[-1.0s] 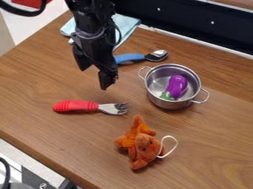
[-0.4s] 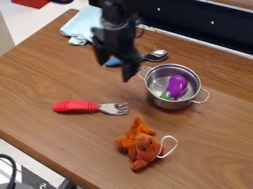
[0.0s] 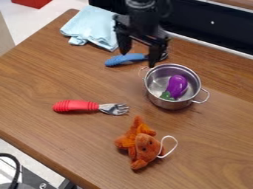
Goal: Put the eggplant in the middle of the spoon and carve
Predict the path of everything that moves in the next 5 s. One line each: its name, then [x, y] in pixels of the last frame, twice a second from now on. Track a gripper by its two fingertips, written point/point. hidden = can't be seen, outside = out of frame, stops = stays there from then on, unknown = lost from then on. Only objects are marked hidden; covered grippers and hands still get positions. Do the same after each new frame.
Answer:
purple toy eggplant: [175, 88] [175, 88] [175, 88] [174, 87] [169, 85] [165, 80] [164, 72] [157, 68] [129, 74] [101, 80] [99, 82]
black robot gripper: [124, 54]/[151, 67] [148, 70]/[176, 81] [157, 76]/[184, 87] [155, 83]/[182, 94] [152, 88]/[175, 98] [153, 82]/[172, 91] [153, 75]/[172, 83] [147, 69]/[167, 77] [119, 75]/[137, 83] [91, 81]/[107, 88] [89, 82]/[105, 90]

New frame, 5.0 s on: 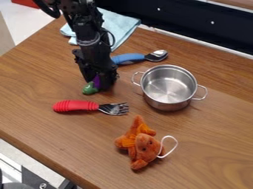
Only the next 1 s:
black robot gripper: [89, 82]/[105, 90] [85, 79]/[107, 88] [81, 69]/[104, 79]

